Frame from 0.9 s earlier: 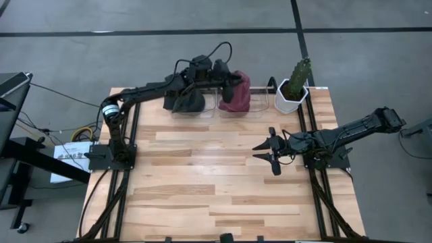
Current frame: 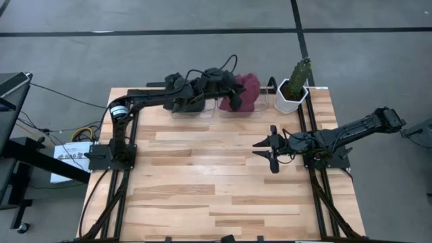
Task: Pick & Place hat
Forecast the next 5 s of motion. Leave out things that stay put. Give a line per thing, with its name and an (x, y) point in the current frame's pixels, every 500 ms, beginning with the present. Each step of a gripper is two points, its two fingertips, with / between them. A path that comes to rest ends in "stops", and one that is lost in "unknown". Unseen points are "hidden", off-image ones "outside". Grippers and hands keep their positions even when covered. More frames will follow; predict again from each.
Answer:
robot's left gripper: (244, 86)/(246, 89) (240, 79)/(242, 82) (222, 104)/(223, 108) (182, 145)/(181, 149) (171, 145)/(170, 148) (171, 145)/(170, 149) (174, 148)/(174, 151) (175, 148)/(174, 152) (172, 147)/(171, 150) (159, 138)/(158, 142) (163, 140)/(162, 144)
robot's right gripper: (252, 152)/(253, 147) (253, 152)/(253, 147) (254, 153)/(254, 148) (257, 154)/(257, 150) (262, 162)/(262, 157) (266, 159)/(265, 154) (284, 162)/(281, 157) (277, 165)/(275, 160) stops

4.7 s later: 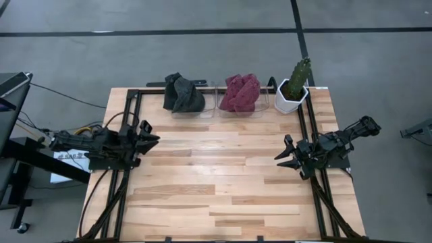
robot's left gripper: (160, 139)/(159, 142) (166, 141)/(165, 145) (170, 144)/(169, 147) stops

